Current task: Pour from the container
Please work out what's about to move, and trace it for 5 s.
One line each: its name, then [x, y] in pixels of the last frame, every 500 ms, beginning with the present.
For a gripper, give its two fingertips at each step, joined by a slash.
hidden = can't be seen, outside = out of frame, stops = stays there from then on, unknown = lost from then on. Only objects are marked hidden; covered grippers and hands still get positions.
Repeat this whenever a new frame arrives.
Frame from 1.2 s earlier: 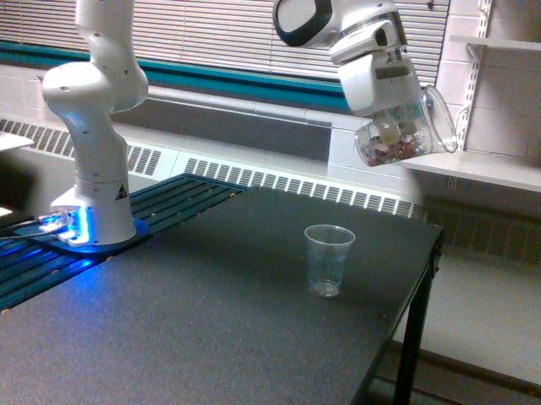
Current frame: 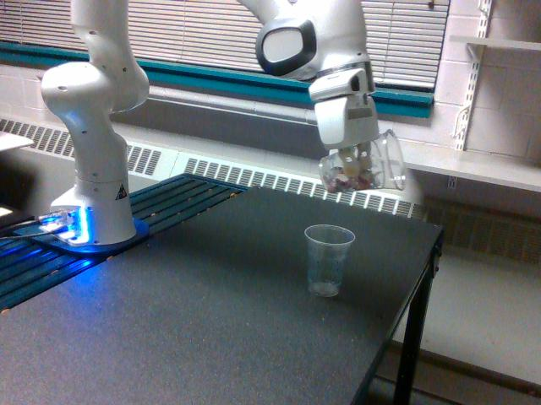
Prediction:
clear glass jar: [362, 167] [338, 173] [315, 179] [297, 183] [288, 185] stops
red wrapped candies: [350, 182] [328, 186] [305, 191] [287, 196] [276, 196] [275, 197] [275, 198] [274, 199] [273, 199] [276, 199] [281, 199]
gripper: [358, 175]/[360, 175] [335, 177]/[337, 177] [313, 185]/[315, 184] [293, 192]/[295, 192] [285, 192]/[287, 191] stops

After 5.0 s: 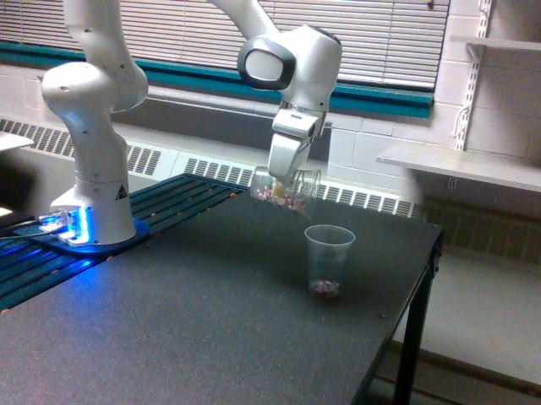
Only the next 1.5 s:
red wrapped candies: [281, 199] [292, 200] [312, 244] [328, 279]

